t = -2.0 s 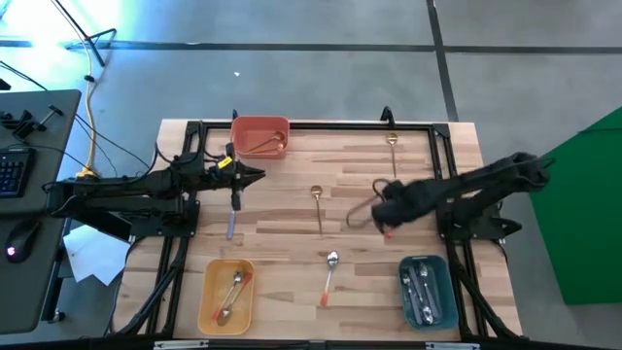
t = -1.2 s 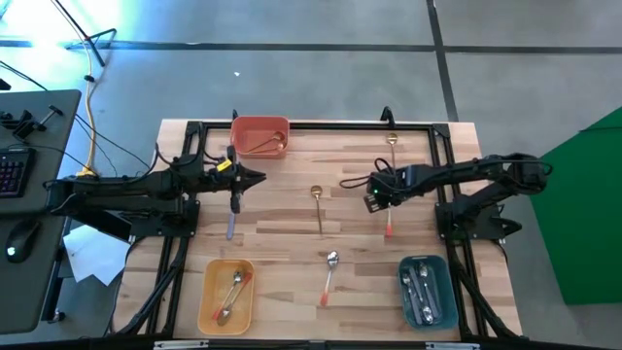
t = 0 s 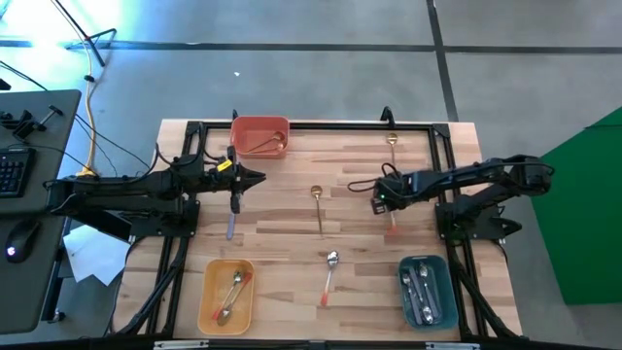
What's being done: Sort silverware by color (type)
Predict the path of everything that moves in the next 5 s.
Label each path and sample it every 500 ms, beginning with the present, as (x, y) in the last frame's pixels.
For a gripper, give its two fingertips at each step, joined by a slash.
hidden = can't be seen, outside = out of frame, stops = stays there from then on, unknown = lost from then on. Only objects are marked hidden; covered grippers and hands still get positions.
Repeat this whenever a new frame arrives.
silver spoon with orange handle: (391, 210) (350, 190) (324, 192) (324, 194) (323, 196) (308, 201) (271, 217) (240, 248) (229, 274) (231, 282) (228, 289)
robot's left gripper: (266, 176)/(266, 178) (270, 174)/(270, 176) (295, 184)/(295, 190) (325, 195)/(323, 207) (329, 199)/(328, 200) (315, 203)/(315, 204) (273, 217)/(273, 217) (239, 247)/(239, 247) (217, 284)/(217, 284) (231, 286)/(231, 286) (225, 290)/(226, 290)
robot's right gripper: (390, 205)/(392, 204) (347, 193)/(347, 193) (321, 190)/(321, 190) (321, 194)/(321, 194) (322, 193)/(322, 193) (321, 201)/(321, 195) (321, 185)/(323, 178) (323, 180)/(323, 179) (323, 177)/(323, 177) (323, 182)/(323, 182) (323, 182)/(323, 182)

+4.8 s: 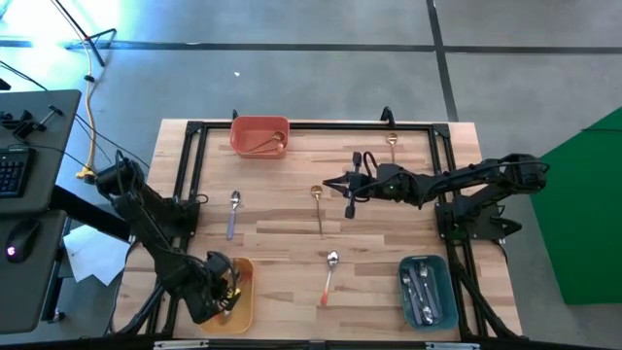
slender gold spoon: (318, 208) (318, 208) (318, 208) (318, 208) (318, 208) (318, 208) (318, 208) (318, 209) (313, 200) (301, 197) (294, 196)
robot's left gripper: (225, 287)/(225, 287) (224, 292)/(227, 296) (241, 273)/(242, 279) (288, 252)/(288, 252) (299, 226)/(299, 226) (293, 207)/(293, 207) (293, 208)/(293, 208) (293, 208)/(293, 208) (293, 201)/(293, 203) (292, 190)/(293, 198) (299, 188)/(301, 196)
robot's right gripper: (323, 182)/(323, 182) (323, 183)/(323, 183) (354, 168)/(357, 163) (384, 159)/(389, 155) (349, 178)/(354, 174) (321, 190)/(326, 184) (318, 189)/(322, 182) (315, 191)/(317, 186) (313, 186)/(313, 185) (300, 173)/(300, 173) (292, 178)/(292, 178)

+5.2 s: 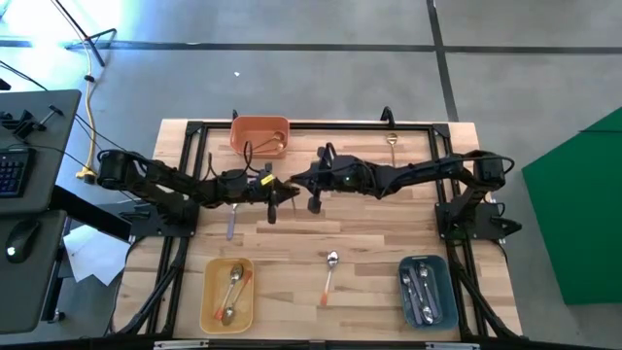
slender gold spoon: (293, 194) (282, 180) (272, 139) (267, 137) (264, 138) (263, 140) (260, 142) stops
robot's left gripper: (300, 192)/(300, 194) (294, 174)/(294, 174) (267, 131)/(267, 131) (267, 130)/(267, 130) (263, 134)/(263, 135) (263, 130)/(262, 133) (240, 123)/(240, 123) (244, 132)/(244, 132) (245, 135)/(245, 135) stops
robot's right gripper: (291, 177)/(291, 177) (301, 165)/(303, 158) (365, 140)/(365, 140) (367, 143)/(367, 143) (364, 141)/(364, 141) (363, 141)/(363, 141) (351, 143)/(351, 143) (337, 145)/(337, 145) stops

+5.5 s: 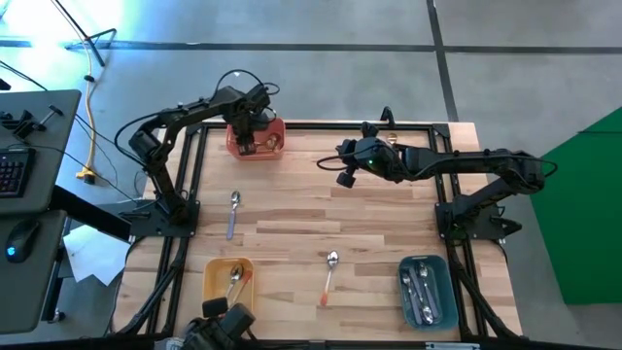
slender gold spoon: (258, 145) (257, 145) (257, 144) (256, 144) (260, 135) (264, 130) (268, 127) (263, 133) stops
robot's left gripper: (244, 136)/(245, 142) (241, 138)/(241, 144) (241, 143)/(241, 148) (238, 143)/(238, 144) (241, 135)/(241, 135) (250, 133)/(250, 133) (255, 132)/(255, 132) (250, 134)/(250, 135) (245, 141)/(245, 141) (248, 141)/(248, 141) (250, 139)/(250, 141)

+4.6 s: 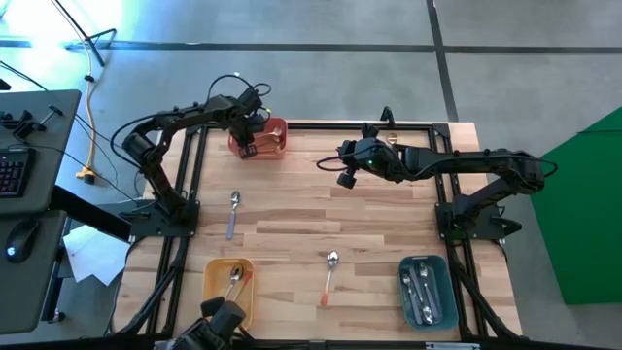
silver spoon with lavender handle: (232, 215) (232, 215) (232, 215) (232, 215) (232, 215) (233, 216) (240, 215) (266, 198) (305, 190) (309, 190) (318, 191)
robot's left gripper: (248, 141)/(248, 142) (249, 138)/(251, 141) (242, 138)/(243, 141) (229, 178)/(229, 178) (238, 184)/(240, 192) (234, 189)/(234, 197) (234, 195)/(234, 196) (254, 176)/(254, 176) (284, 175)/(284, 175) (289, 176)/(289, 176) (292, 174)/(292, 175)
robot's right gripper: (338, 148)/(338, 148) (338, 148)/(338, 148) (343, 149)/(343, 149) (339, 165)/(339, 165) (339, 165)/(339, 165) (339, 166)/(339, 166) (339, 166)/(339, 166) (340, 170)/(340, 169) (327, 196)/(328, 191) (310, 194)/(313, 184) (310, 192)/(310, 190)

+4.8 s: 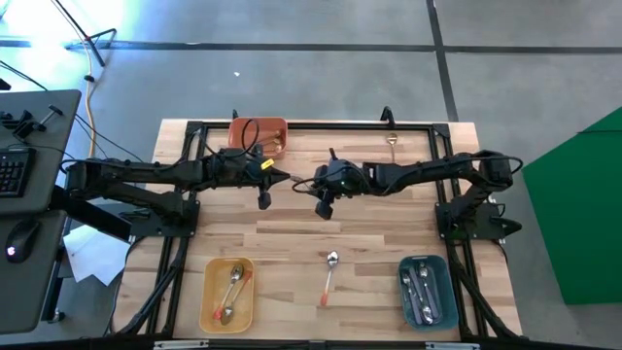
silver spoon with lavender handle: (311, 189) (328, 194) (383, 253) hidden hidden hidden hidden hidden (429, 291) stops
robot's right gripper: (308, 191)/(309, 187) (326, 197)/(327, 196) (374, 257)/(375, 257) (418, 288)/(420, 287) (426, 288)/(428, 288) (422, 289)/(429, 286) (428, 285)/(431, 284) (385, 209)/(385, 209) (369, 163)/(369, 163) (392, 155)/(393, 155) (390, 160)/(399, 158)

